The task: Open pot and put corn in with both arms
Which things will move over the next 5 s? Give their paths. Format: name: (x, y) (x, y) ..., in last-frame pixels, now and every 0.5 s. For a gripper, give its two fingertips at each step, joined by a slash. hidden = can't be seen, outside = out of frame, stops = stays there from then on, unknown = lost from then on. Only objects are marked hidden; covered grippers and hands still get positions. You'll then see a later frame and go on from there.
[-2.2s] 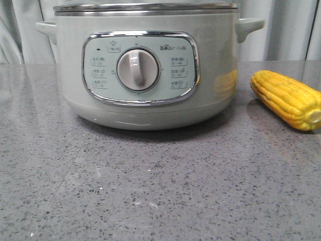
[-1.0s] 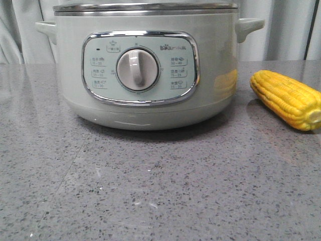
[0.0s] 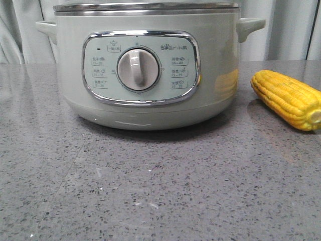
yellow corn cob: (288, 99) (288, 99) (288, 99) (288, 99) (288, 99) (288, 99) (288, 99) (288, 99) (287, 99) (285, 99) (290, 82)
right gripper: outside outside outside outside outside outside outside outside (304, 71)/(319, 70) (282, 97)/(318, 93) (283, 97)/(318, 92)

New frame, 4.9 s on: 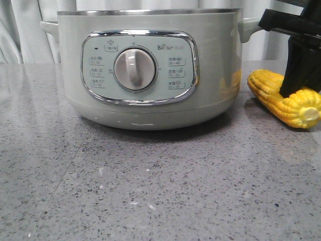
yellow corn cob: (285, 99) (306, 14) hidden hidden (179, 3) (176, 13) hidden hidden hidden hidden hidden
glass pot lid: hidden hidden hidden (4, 77) (9, 96) (11, 105) (12, 106) (12, 107) (13, 109) (13, 111) (14, 113)
right gripper: (283, 97)/(318, 92) outside outside outside (177, 2)/(204, 1) (176, 13)/(202, 10) (170, 23)/(204, 20) (166, 23)/(207, 21) outside outside outside

